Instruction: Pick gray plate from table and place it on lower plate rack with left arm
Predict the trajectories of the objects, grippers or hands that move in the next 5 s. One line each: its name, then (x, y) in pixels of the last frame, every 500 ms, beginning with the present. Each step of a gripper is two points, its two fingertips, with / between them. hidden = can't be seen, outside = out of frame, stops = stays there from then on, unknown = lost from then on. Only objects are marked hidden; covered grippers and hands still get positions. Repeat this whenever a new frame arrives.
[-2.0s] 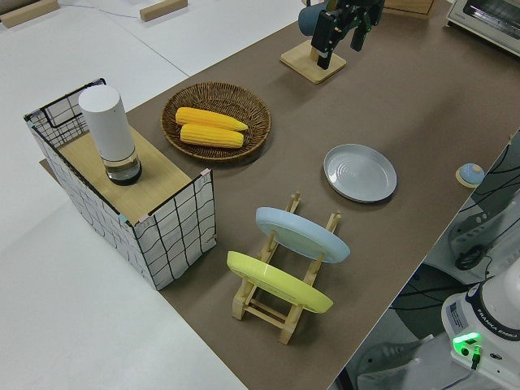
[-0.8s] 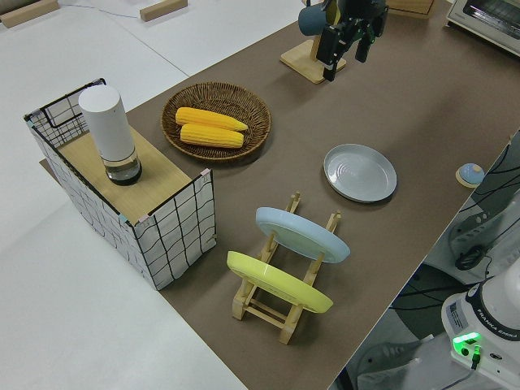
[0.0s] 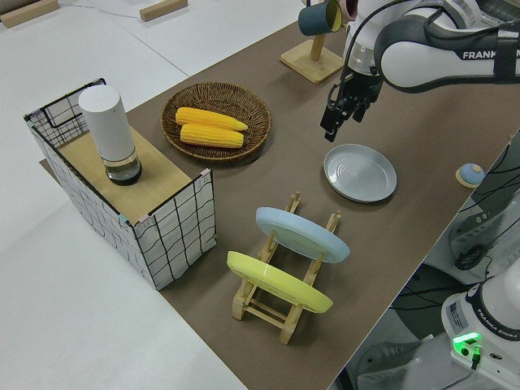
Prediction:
gray plate: (360, 173) (360, 173) (360, 173) (360, 173) (360, 172) (360, 170) (361, 168) (367, 155) (379, 128) (388, 97) (390, 91)
black robot gripper: (330, 140)/(357, 120) (329, 158)/(356, 139) (328, 177)/(354, 158) (327, 189)/(351, 171) (328, 194)/(348, 178) (330, 192)/(344, 181) (333, 191)/(340, 184) (341, 177)/(345, 172) (354, 147)/(358, 142) (362, 116)/(367, 110) (364, 108)/(369, 101)

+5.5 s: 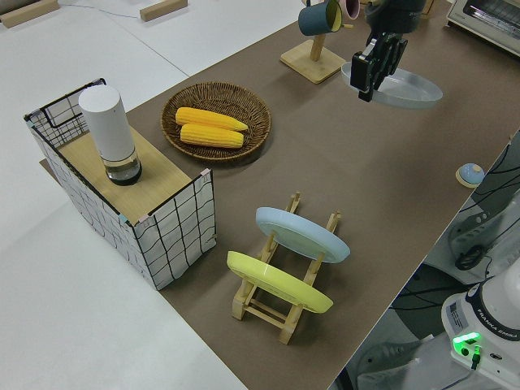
gray plate: (392, 85) (382, 101) (372, 120) (357, 150) (346, 172) (339, 184) (332, 197) (323, 198) stops
black robot gripper: (366, 100)/(371, 93) (365, 104)/(370, 98) (364, 111)/(369, 106) (357, 140)/(360, 136) (351, 161)/(354, 156) (346, 174)/(349, 170) (341, 187)/(344, 183) (340, 188)/(340, 183) (344, 167)/(343, 160) (349, 129)/(352, 120) (355, 90)/(361, 80)

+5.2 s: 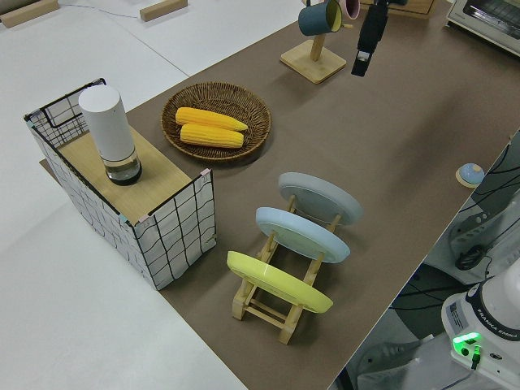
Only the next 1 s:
black robot gripper: (357, 75)/(365, 63) (366, 52)/(384, 34) (369, 39)/(394, 18)

